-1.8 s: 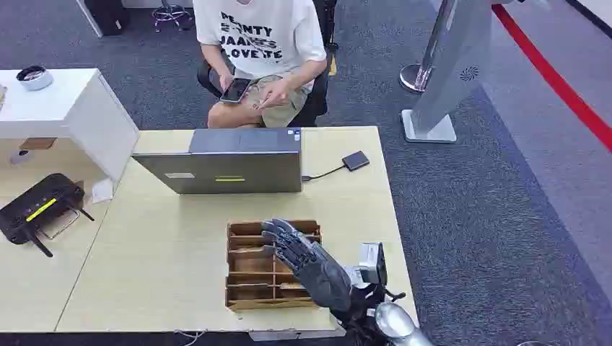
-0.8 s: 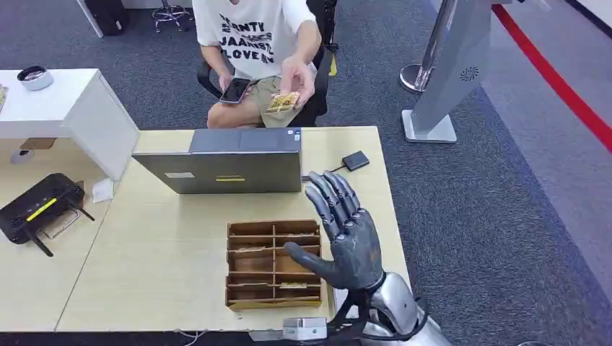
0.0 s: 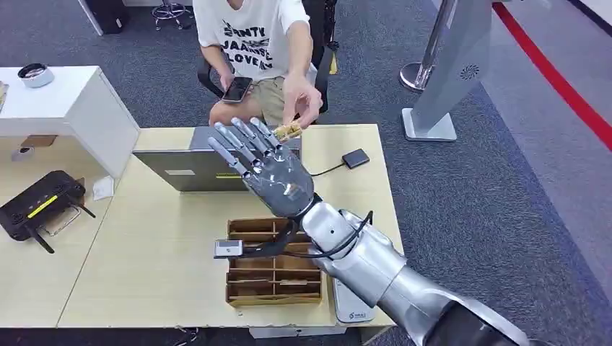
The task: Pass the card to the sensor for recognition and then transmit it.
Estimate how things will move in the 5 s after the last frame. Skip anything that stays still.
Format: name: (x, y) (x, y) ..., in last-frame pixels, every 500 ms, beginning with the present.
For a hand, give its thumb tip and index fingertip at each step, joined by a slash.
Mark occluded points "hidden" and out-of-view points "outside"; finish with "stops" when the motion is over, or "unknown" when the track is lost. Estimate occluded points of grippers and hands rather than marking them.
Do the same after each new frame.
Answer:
gold patterned card: (287, 132) hidden hidden (303, 151) hidden hidden (380, 218) (383, 232) (387, 251) (371, 265) (351, 279)
gray laptop: (226, 159) (226, 159) (226, 159) (226, 159) (225, 158) (224, 155) (223, 152) (222, 150) stops
black smartphone: (237, 89) (237, 89) (237, 89) (236, 89) (229, 92) (209, 99) (190, 107) (198, 97) (213, 83) (227, 85) (240, 91)
robot hand: (248, 182)/(210, 141) (279, 171)/(253, 129) (300, 162)/(284, 133) (305, 160)/(297, 148) (322, 169)/(317, 156) (351, 190)/(352, 180) (380, 212)/(387, 203) (388, 230)/(397, 222) (392, 248)/(400, 239) (375, 263)/(382, 252) (352, 277)/(358, 263)
human hand on the left: (228, 90)/(250, 89) (228, 89)/(250, 88) (227, 89)/(250, 88) (227, 89)/(250, 88) (219, 91)/(242, 92) (199, 96)/(223, 101) (180, 101)/(204, 111) (187, 92)/(210, 102) (200, 78)/(223, 90) (212, 81)/(236, 91) (224, 87)/(249, 96)
human hand on the right: (287, 124)/(300, 126) (302, 122)/(318, 127) (312, 127)/(329, 132) (314, 138)/(331, 141) (314, 147)/(324, 152) (304, 157)/(306, 166) (294, 167)/(287, 180) (285, 139)/(281, 150) (277, 102)/(279, 110) (273, 96)/(276, 104) (270, 98)/(273, 106)

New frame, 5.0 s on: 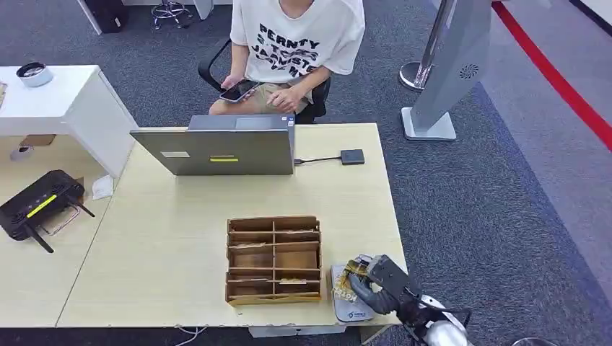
human hand on the right: (270, 98)/(273, 106) (267, 99)/(267, 108) (264, 101)/(261, 110) (259, 101)/(256, 110) (257, 93)/(259, 105) (252, 88)/(258, 98) stops

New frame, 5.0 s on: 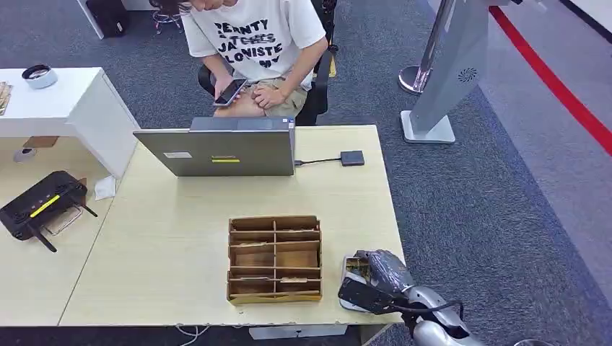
gold patterned card: (359, 272) (359, 272) (359, 272) (359, 272) (359, 272) (359, 272) (359, 272) (359, 272) (359, 272) (361, 270) (373, 248)
robot hand: (359, 273)/(357, 254) (359, 273)/(357, 254) (359, 273)/(357, 254) (359, 273)/(357, 254) (359, 273)/(357, 254) (359, 273)/(357, 254) (359, 273)/(357, 254) (359, 273)/(357, 254) (359, 273)/(357, 254) (362, 271)/(361, 254) (377, 248)/(381, 236)
human hand on the right: (253, 90)/(254, 99) (253, 90)/(254, 99) (253, 90)/(254, 99) (253, 90)/(254, 99) (253, 90)/(254, 99) (253, 90)/(254, 99) (251, 94)/(256, 107) (250, 103)/(258, 119) (250, 106)/(257, 122) (276, 99)/(282, 108) (307, 99)/(314, 101)

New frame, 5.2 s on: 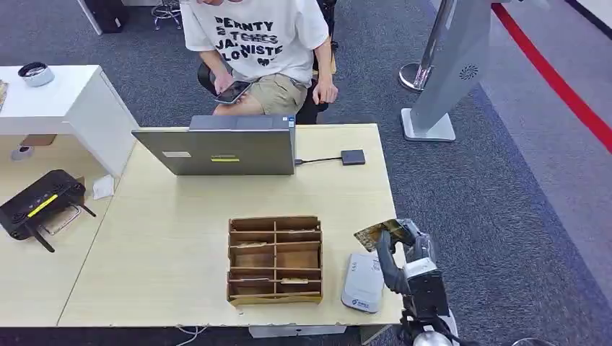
gold patterned card: (379, 234) (351, 211) (320, 179) (289, 147) (284, 139) (298, 139) (340, 110) (331, 85) (325, 99) (324, 121) (326, 129)
robot hand: (385, 233)/(392, 225) (359, 210)/(363, 201) (322, 181)/(325, 169) (286, 151)/(287, 137) (281, 145)/(280, 128) (288, 159)/(285, 126) (292, 190)/(314, 131) (312, 221)/(358, 161) (311, 248)/(334, 185) (298, 266)/(319, 197) (296, 261)/(312, 210)
human hand on the right: (317, 101)/(323, 102) (314, 101)/(320, 103) (302, 105)/(316, 114) (291, 108)/(313, 125) (289, 123)/(303, 134) (304, 125)/(314, 132) (338, 106)/(345, 109) (329, 83)/(335, 86) (322, 94)/(328, 97) (320, 115)/(327, 119) (322, 124)/(330, 128)

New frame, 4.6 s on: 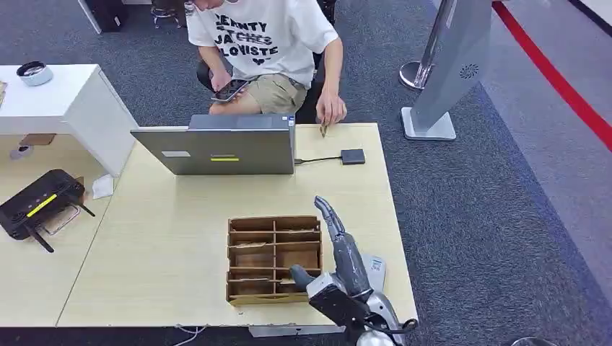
gold patterned card: (324, 126) (327, 130) (329, 134) stops
tan printed card: (300, 230) (300, 230) (300, 230) (300, 230) (300, 230) (300, 230) (300, 230) (300, 230) (302, 230) (304, 229) (310, 218)
robot hand: (295, 269)/(317, 199) (296, 260)/(311, 213) (298, 251)/(306, 227) (300, 243)/(302, 238) (300, 245)/(301, 232) (301, 249)/(297, 227) (304, 242)/(302, 222) (306, 236)/(307, 218) (309, 234)/(309, 220) (310, 234)/(310, 223) (319, 224)/(320, 214)
human hand on the right: (320, 119)/(327, 123) (322, 125)/(330, 129) (324, 131)/(333, 134) stops

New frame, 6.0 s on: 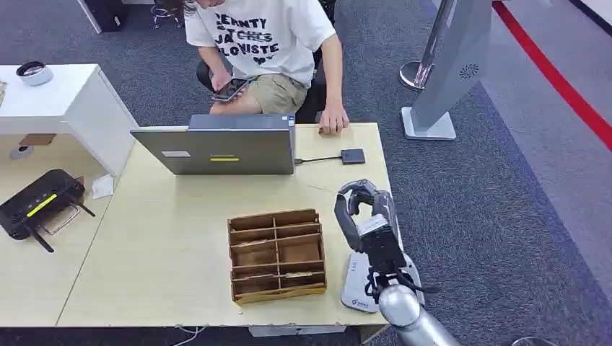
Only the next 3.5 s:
gold patterned card: (330, 132) (333, 139) (335, 144) (335, 145) hidden hidden hidden (335, 145)
tan printed card: (325, 191) (335, 183) (336, 182) (305, 163) (297, 140) (304, 135) (315, 128) (330, 141)
robot hand: (340, 198)/(344, 190) (355, 193)/(357, 186) (355, 193)/(357, 186) (324, 169)/(326, 160) (310, 146)/(311, 136) (308, 146)/(309, 133) (299, 161)/(306, 134) (281, 207)/(285, 157)
human hand on the right: (322, 129)/(332, 133) (322, 133)/(336, 146) (324, 142)/(333, 148) (306, 118)/(319, 133) (293, 128)/(308, 130) (302, 129)/(316, 131) (312, 126)/(324, 130) (321, 132)/(327, 142)

